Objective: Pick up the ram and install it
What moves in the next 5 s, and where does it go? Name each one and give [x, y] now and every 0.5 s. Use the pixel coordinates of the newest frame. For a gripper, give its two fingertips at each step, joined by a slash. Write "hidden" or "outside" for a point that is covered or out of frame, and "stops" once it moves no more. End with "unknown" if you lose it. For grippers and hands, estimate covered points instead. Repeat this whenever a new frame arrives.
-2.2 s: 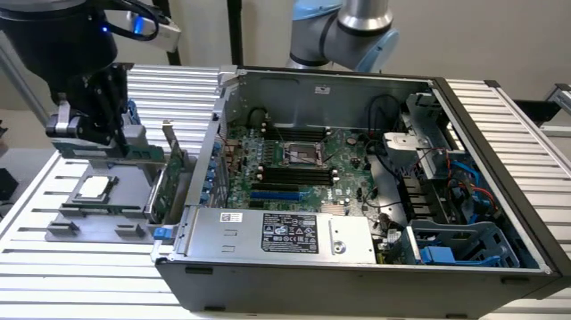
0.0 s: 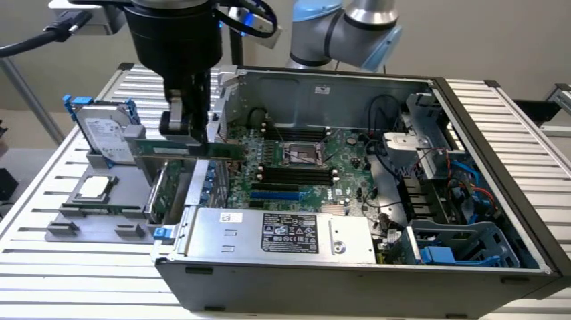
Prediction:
green RAM stick: [190, 149] [209, 150] [228, 150] [247, 151] [265, 151] [279, 150] [289, 147] [294, 143] [298, 138] [299, 133] [301, 129]
gripper: [197, 150]/[197, 150] [215, 150]/[215, 150] [233, 150]/[233, 150] [252, 151]/[252, 151] [269, 152]/[269, 152] [286, 153]/[286, 153] [294, 149]/[294, 149] [300, 145]/[300, 145] [304, 141]/[304, 141] [305, 137]/[305, 137] [306, 133]/[306, 133]

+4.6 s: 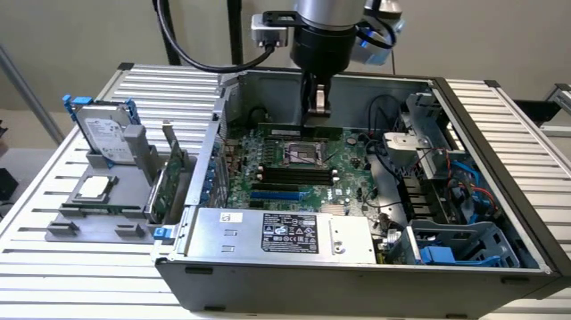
green RAM stick: [300, 132] [302, 129] [302, 129] [302, 129] [302, 129] [302, 131] [302, 133] [302, 138] [301, 142] [301, 147] [301, 152]
gripper: [305, 136]/[305, 136] [307, 133]/[307, 133] [307, 133]/[307, 133] [307, 133]/[307, 133] [307, 133]/[307, 133] [307, 133]/[307, 133] [307, 137]/[307, 137] [306, 141]/[306, 141] [306, 146]/[306, 146] [305, 151]/[305, 151] [305, 155]/[305, 155]

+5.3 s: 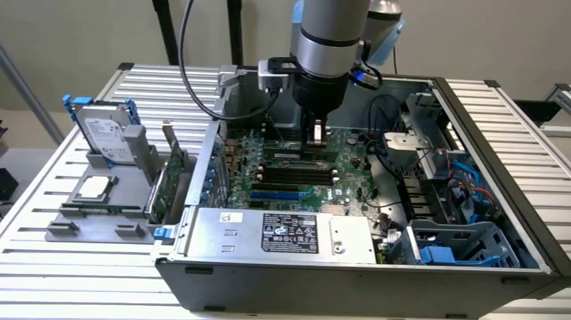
green RAM stick: [301, 155] [300, 159] [300, 164] [299, 167] [299, 169] stops
gripper: [305, 159]/[305, 159] [304, 164]/[304, 164] [304, 167]/[304, 167] [303, 171]/[303, 171] [303, 174]/[303, 174] stops

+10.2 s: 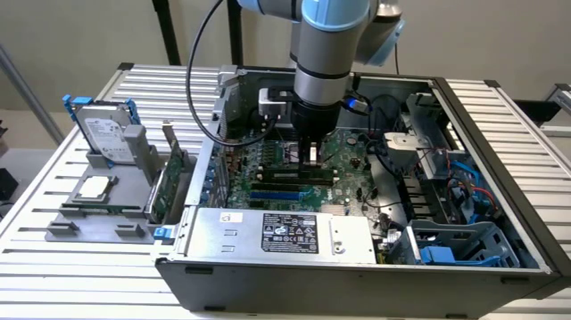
gripper: [302, 179]/[302, 179] [302, 179]/[302, 179] [302, 180]/[302, 180] [301, 160]/[305, 192] [302, 157]/[305, 189] [301, 153]/[304, 185] [301, 172]/[301, 172] stops

